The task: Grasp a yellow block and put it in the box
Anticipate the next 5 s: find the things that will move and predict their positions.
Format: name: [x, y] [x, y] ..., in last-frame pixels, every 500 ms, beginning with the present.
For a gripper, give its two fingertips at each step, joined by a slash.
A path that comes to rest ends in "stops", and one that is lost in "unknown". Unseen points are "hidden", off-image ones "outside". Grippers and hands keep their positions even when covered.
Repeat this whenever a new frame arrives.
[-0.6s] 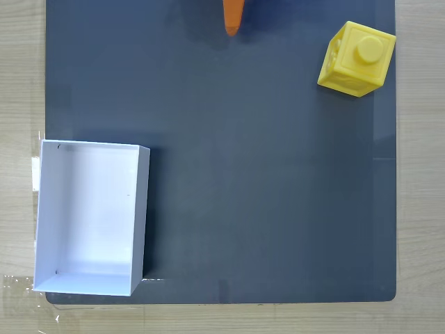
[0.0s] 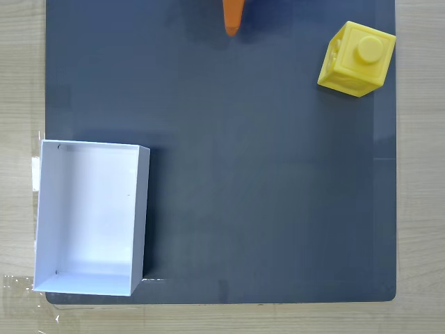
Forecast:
yellow block: [357, 59] [357, 59] [357, 59] [357, 59] [357, 59] [357, 59] [357, 59] [357, 59] [359, 74] [362, 89] [364, 104]
gripper: [230, 35]/[230, 36] [230, 35]/[230, 36] [234, 50]/[235, 50] [283, 87]/[284, 88] [360, 3]/[361, 4] [343, 12]/[420, 30] [333, 36]/[413, 60] [326, 61]/[396, 83] [326, 67]/[366, 81] [331, 69]/[364, 79] [337, 101]/[380, 117]

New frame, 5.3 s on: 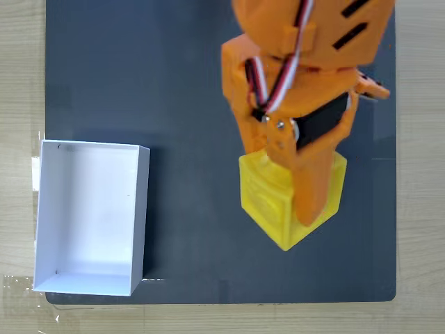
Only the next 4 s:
yellow block: [293, 189] [97, 244] [61, 223] [67, 236] [77, 235] [85, 235] stops
gripper: [259, 175]/[290, 207] [106, 209]/[90, 250] [66, 201]/[42, 236] [68, 221]/[47, 256] [81, 214]/[66, 256] [83, 211]/[58, 284] [99, 170]/[93, 178] [245, 15]/[245, 16] [232, 26]/[233, 27]

